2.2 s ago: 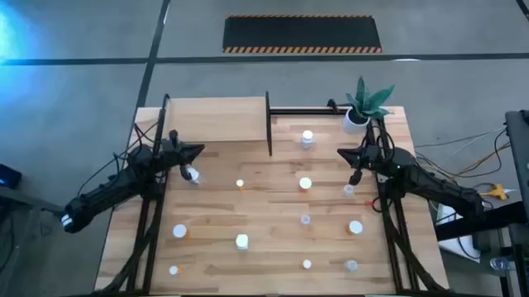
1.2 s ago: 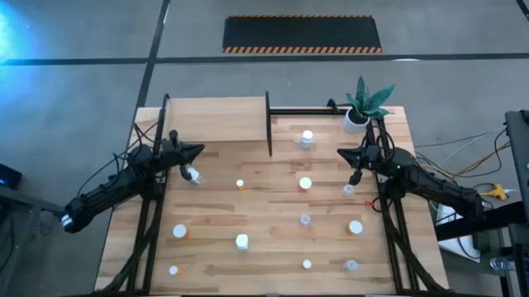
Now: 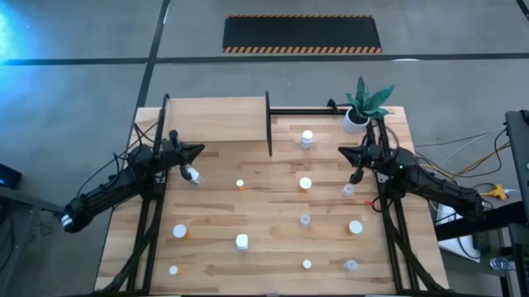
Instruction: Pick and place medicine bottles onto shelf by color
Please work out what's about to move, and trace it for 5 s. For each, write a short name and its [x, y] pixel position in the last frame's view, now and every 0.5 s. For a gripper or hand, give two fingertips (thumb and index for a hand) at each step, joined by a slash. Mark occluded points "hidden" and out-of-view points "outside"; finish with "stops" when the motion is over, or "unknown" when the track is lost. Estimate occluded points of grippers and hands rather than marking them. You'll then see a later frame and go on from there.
robot's right gripper: [335, 150]/[335, 150] [344, 148]/[344, 148] [318, 132]/[318, 132] [305, 139]/[305, 139] [308, 147]/[309, 140] [309, 141]/[306, 129] [310, 142]/[308, 134] [312, 144]/[317, 138] [310, 144]/[318, 138] [307, 144]/[311, 131] [314, 146]/[312, 132]

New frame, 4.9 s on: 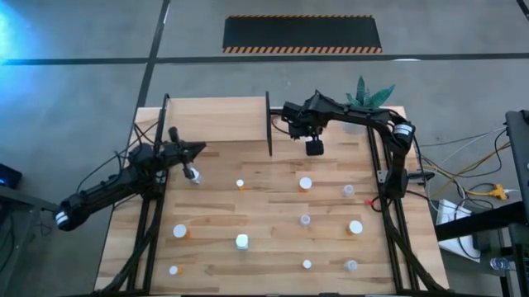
white medicine bottle with blue label: hidden [309, 141] [308, 142] [304, 139] [281, 118] [259, 97] [255, 113] [255, 120] stops
robot's right gripper: [313, 144]/[311, 130] [313, 148]/[310, 134] [313, 146]/[311, 135] [313, 146]/[313, 139] [299, 119]/[301, 111] [265, 101]/[268, 93] [260, 119]/[262, 112] stops

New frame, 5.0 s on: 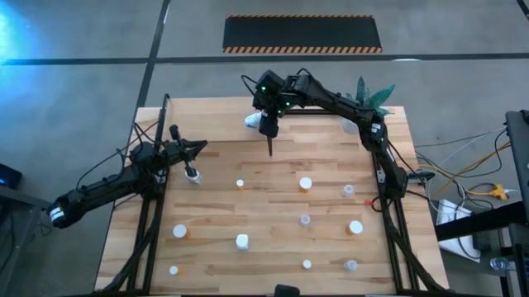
robot's left gripper: [210, 144]/[210, 144] [209, 143]/[210, 144] [209, 143]/[210, 144] [210, 144]/[210, 144] [209, 143]/[210, 144] [210, 143]/[210, 144] [210, 143]/[210, 144] [210, 143]/[210, 144] [211, 144]/[211, 144] [217, 136]/[217, 137] [228, 127]/[230, 132]
robot's right gripper: [262, 122]/[264, 114] [262, 122]/[264, 114] [262, 123]/[264, 114] [261, 122]/[263, 115] [260, 124]/[263, 116] [263, 128]/[265, 119] [260, 128]/[263, 116] [267, 120]/[268, 114] [272, 123]/[272, 123] [285, 132]/[285, 132] [288, 137]/[288, 137]

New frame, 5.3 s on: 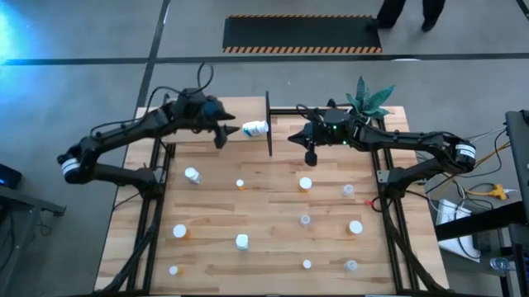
white medicine bottle with blue label: [255, 129] [255, 129] [255, 128] [256, 127] [257, 124] [250, 113] [247, 106] stops
robot's left gripper: [236, 116]/[240, 126] [251, 109]/[255, 123] [256, 115]/[259, 128] [256, 121]/[257, 133] [258, 118]/[259, 123] [247, 101]/[249, 107] stops
robot's right gripper: [288, 139]/[288, 139] [289, 144]/[289, 144] [291, 146]/[291, 146] [291, 146]/[291, 146] [290, 146]/[290, 146] [286, 129]/[286, 129] [272, 113]/[273, 109] [263, 110]/[265, 103] stops

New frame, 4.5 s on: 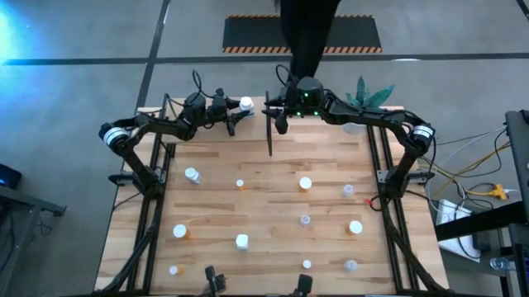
human hand: outside [255, 38]/[253, 44] [258, 40]/[254, 47] [262, 42]/[254, 49] [272, 31]/[265, 40] [294, 19]/[289, 27] [316, 9]/[312, 15] outside outside outside outside
robot's left gripper: [246, 104]/[249, 111] [245, 103]/[248, 111] [244, 102]/[248, 113] [244, 102]/[248, 113] [240, 100]/[244, 111] [234, 109]/[237, 115] [243, 116]/[243, 116] [247, 109]/[247, 110] [246, 105]/[246, 106] [237, 114]/[237, 114] [233, 142]/[233, 142]
robot's right gripper: [263, 110]/[265, 104] [263, 110]/[265, 104] [264, 111]/[265, 104] [264, 112]/[266, 105] [264, 112]/[266, 105] [264, 112]/[266, 105] [264, 112]/[266, 105] [264, 112]/[266, 105] [265, 112]/[266, 106] [277, 114]/[277, 113] [303, 151]/[304, 148]

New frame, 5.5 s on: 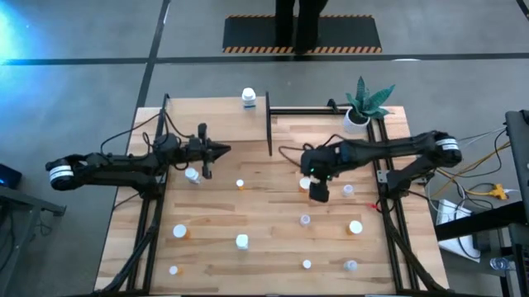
orange pill bottle with white cap: [305, 185] [291, 190] [282, 190] [281, 191] [285, 196] [287, 197] hidden hidden hidden hidden hidden
robot's left gripper: [231, 147]/[231, 148] [230, 149]/[230, 150] [230, 148]/[230, 148] [253, 161]/[253, 161] [274, 173]/[275, 180] [290, 187]/[294, 199] [287, 185]/[292, 197] [282, 185]/[288, 196] [283, 187]/[287, 196] [287, 176]/[290, 183] [261, 131]/[266, 139]
robot's right gripper: [310, 187]/[312, 173] [304, 194]/[306, 180] [297, 191]/[298, 178] [300, 170]/[300, 169] [305, 143]/[305, 143] [310, 147]/[310, 147] stops

